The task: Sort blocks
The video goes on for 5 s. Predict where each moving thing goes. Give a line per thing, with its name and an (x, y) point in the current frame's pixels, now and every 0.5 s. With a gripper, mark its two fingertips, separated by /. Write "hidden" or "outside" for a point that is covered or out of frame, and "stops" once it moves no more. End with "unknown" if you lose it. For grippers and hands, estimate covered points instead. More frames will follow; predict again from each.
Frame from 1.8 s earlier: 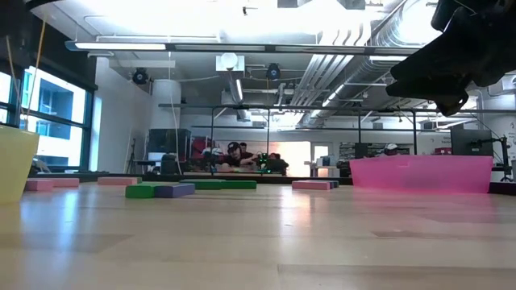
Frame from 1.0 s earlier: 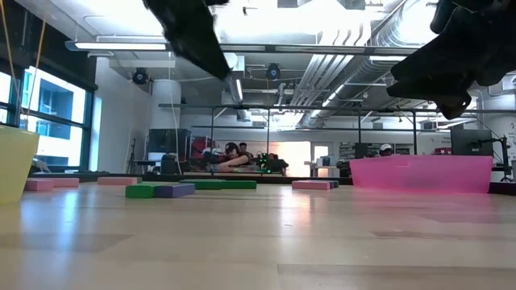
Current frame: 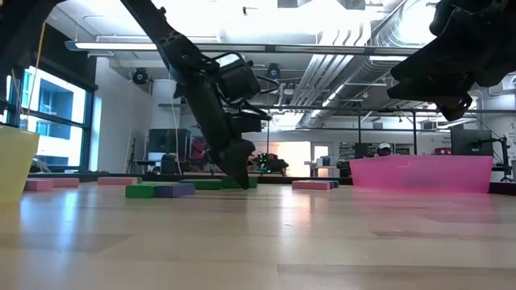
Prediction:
green block: (239, 183) (247, 184) (313, 94) (328, 29) (339, 23) (375, 66) (406, 117) (401, 155) hidden hidden hidden
robot's left gripper: (238, 181)/(246, 187) (244, 185)/(245, 186) (305, 109)/(306, 109) (343, 19)/(344, 17) (341, 19)/(344, 15) (315, 66)/(324, 56) (316, 55)/(324, 41) (315, 50)/(324, 34) stops
robot's right gripper: (391, 76)/(387, 93) (391, 77)/(387, 94) (378, 97)/(375, 108) outside outside (383, 62)/(384, 62) (402, 119)/(403, 117) (394, 150)/(395, 150) (392, 151)/(393, 150) (376, 148)/(377, 147) (386, 163)/(388, 162)

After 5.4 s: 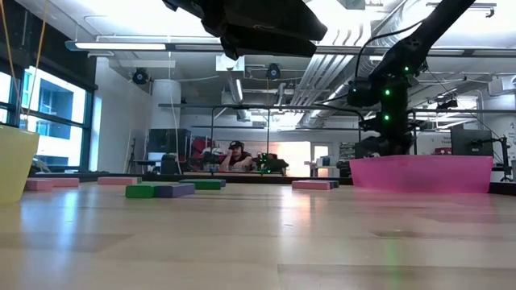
pink block: (311, 184) (311, 184) (311, 184) (311, 184) (308, 184) (305, 184) (305, 184) (360, 153) (415, 121) (471, 90) hidden
robot's left gripper: (315, 51)/(324, 36) (315, 51)/(324, 36) (308, 61)/(319, 47) (308, 62)/(319, 48) (291, 64)/(305, 52) (288, 63)/(301, 52) (288, 62)/(302, 51) (288, 63)/(301, 52) (286, 66)/(299, 56) (284, 61)/(297, 49) (288, 54)/(301, 41)
robot's right gripper: (391, 167)/(398, 163) (377, 149)/(386, 145) (343, 121)/(349, 120) (325, 161)/(332, 162) (318, 186)/(324, 185) (325, 187)/(328, 186) (309, 176)/(318, 174) (301, 188)/(312, 186) (314, 176)/(315, 176) (500, 99)/(495, 100) outside

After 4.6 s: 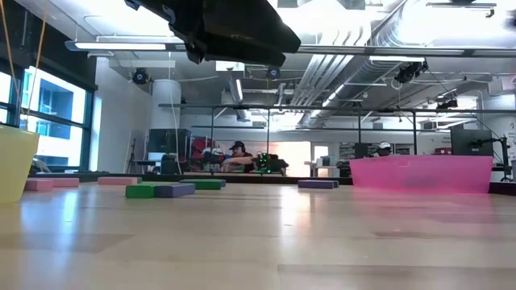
purple block: (174, 190) (174, 190) (174, 190) (174, 190) (174, 190) (174, 190) (175, 189) (186, 147) (200, 96) hidden hidden
robot's left gripper: (285, 60)/(297, 48) (289, 53)/(302, 40) (289, 53)/(302, 39) (290, 52)/(303, 38) (274, 93)/(291, 81) (191, 167)/(209, 170) (181, 177)/(204, 179) (182, 193)/(203, 197) (225, 148)/(231, 148) (23, 58)/(18, 54) outside
robot's right gripper: outside outside outside outside outside (382, 7)/(369, 37) outside/(388, 29) stops

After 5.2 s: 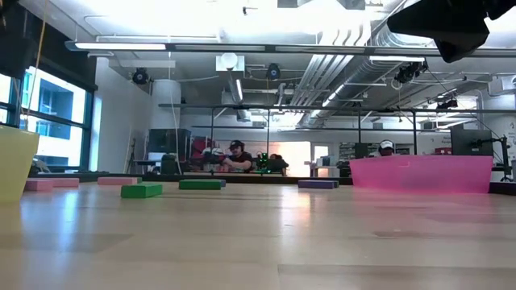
pink block: (56, 182) (56, 182) (56, 182) (56, 182) (56, 182) (56, 182) (56, 182) (131, 164) (213, 108) (295, 45) (344, 6)
robot's left gripper: outside outside (99, 94)/(115, 92) (65, 142)/(75, 152) (65, 171)/(74, 184) (60, 183)/(67, 191) (63, 186)/(66, 190) (139, 163)/(143, 164) (256, 63)/(258, 56) outside outside
robot's right gripper: outside/(389, 27) outside/(390, 27) (396, 2)/(378, 33) (397, 3)/(379, 35) (398, 6)/(380, 37) (401, 10)/(383, 42) (405, 9)/(386, 42) (403, 12)/(386, 42) (411, 14)/(393, 43) outside/(364, 16) outside/(345, 16)

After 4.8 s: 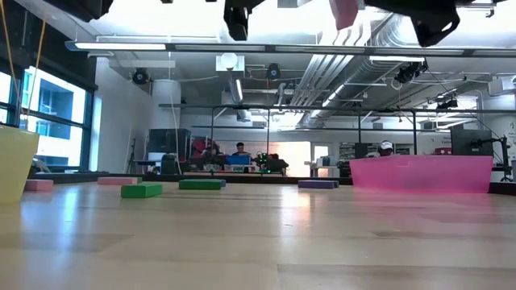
pink block: (343, 6) (346, 5) (348, 16) hidden hidden hidden hidden hidden hidden hidden hidden
green block: (129, 180) (129, 180) (129, 180) (129, 180) (129, 180) (129, 180) (129, 180) (135, 181) (145, 182) stops
robot's left gripper: outside outside outside (323, 1)/outside (316, 7)/outside (213, 95)/(225, 86) (142, 149)/(156, 151) (136, 178)/(146, 180) (162, 169)/(169, 169) (169, 163)/(169, 167) (158, 183)/(154, 192)
robot's right gripper: outside/(363, 1) (335, 4)/(327, 31) (331, 13)/(327, 24) outside outside outside outside outside outside outside outside

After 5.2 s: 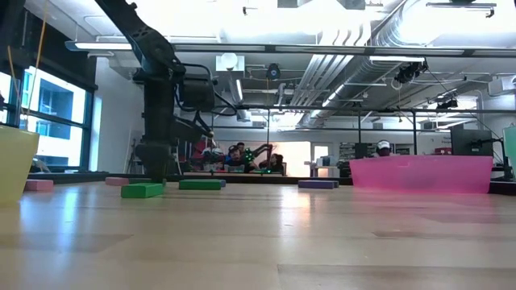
green block: (148, 182) (167, 174) (202, 163) (215, 184) (217, 187) (217, 187) (219, 187) (223, 187) (248, 187) (327, 96) (370, 30)
green block: (200, 184) (200, 184) (194, 184) (175, 183) stops
robot's left gripper: (157, 186)/(154, 192) (186, 171)/(185, 174) (243, 135)/(243, 135) (333, 20)/(333, 20) (249, 124)/(255, 124) (218, 145)/(237, 144) (216, 180)/(235, 182) (215, 193)/(232, 195) (234, 188)/(241, 189) (297, 109)/(303, 109) (340, 35)/(347, 30)
robot's right gripper: outside outside outside (396, 66)/(386, 77) (403, 61)/(391, 77) (402, 60)/(390, 76) (401, 58)/(390, 75) (403, 58)/(391, 75) (413, 53)/(398, 72) (383, 64)/(373, 78) (396, 44)/(382, 59)

